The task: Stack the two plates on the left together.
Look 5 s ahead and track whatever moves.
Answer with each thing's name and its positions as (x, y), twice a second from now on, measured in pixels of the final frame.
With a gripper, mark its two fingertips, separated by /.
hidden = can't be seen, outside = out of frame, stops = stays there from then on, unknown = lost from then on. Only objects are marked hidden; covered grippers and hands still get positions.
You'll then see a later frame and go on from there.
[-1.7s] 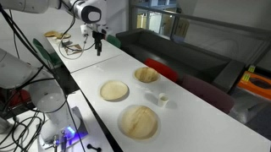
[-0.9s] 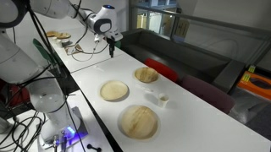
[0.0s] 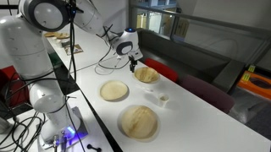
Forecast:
dark-streaked wooden plate: (147, 75) (147, 75) (147, 75) (147, 75) (147, 75) (147, 75) (147, 74) (152, 73) (145, 73) (137, 71) (129, 70)
gripper: (134, 72)/(136, 65) (133, 72)/(136, 65) (134, 75)/(137, 68) (140, 81)/(143, 75) (146, 83)/(148, 77) (147, 83)/(149, 77) (148, 82)/(149, 79) (149, 80)/(150, 79) (147, 76)/(147, 75) (138, 75)/(138, 74) (134, 70)/(133, 69)

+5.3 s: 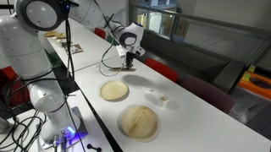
dark-streaked wooden plate: (122, 70) (114, 73) (110, 76) (117, 79) (123, 82) (123, 82) (122, 82) (121, 83) stops
pale wooden plate: (114, 90) (114, 90) (114, 90) (116, 87) (118, 84) (119, 85) (120, 86) stops
gripper: (127, 71)/(127, 70) (121, 73)/(121, 73) (118, 76)/(118, 75) (121, 77)/(121, 77) (130, 87)/(130, 86) (133, 86)/(133, 85) (131, 84)/(131, 84) (129, 85)/(129, 85) (129, 86)/(128, 86) (129, 87)/(128, 86) (130, 90)/(128, 87)

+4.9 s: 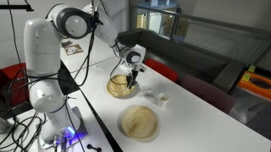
pale wooden plate: (120, 87) (120, 87) (120, 86) (120, 86) (121, 86) (122, 84) (123, 83) stops

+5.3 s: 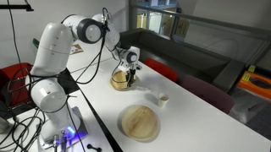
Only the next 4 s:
dark-streaked wooden plate: (123, 79) (121, 78) (119, 78) (118, 77) (117, 76) stops
pale wooden plate: (123, 81) (121, 80) (119, 79) (117, 79) (117, 78) stops
gripper: (129, 87)/(128, 87) (128, 86)/(127, 85) (126, 85)/(125, 84) (125, 84)/(124, 83) (125, 86)/(121, 84) (126, 85)/(121, 82) (127, 82)/(121, 80) (128, 77)/(123, 74) (127, 69)/(123, 66)

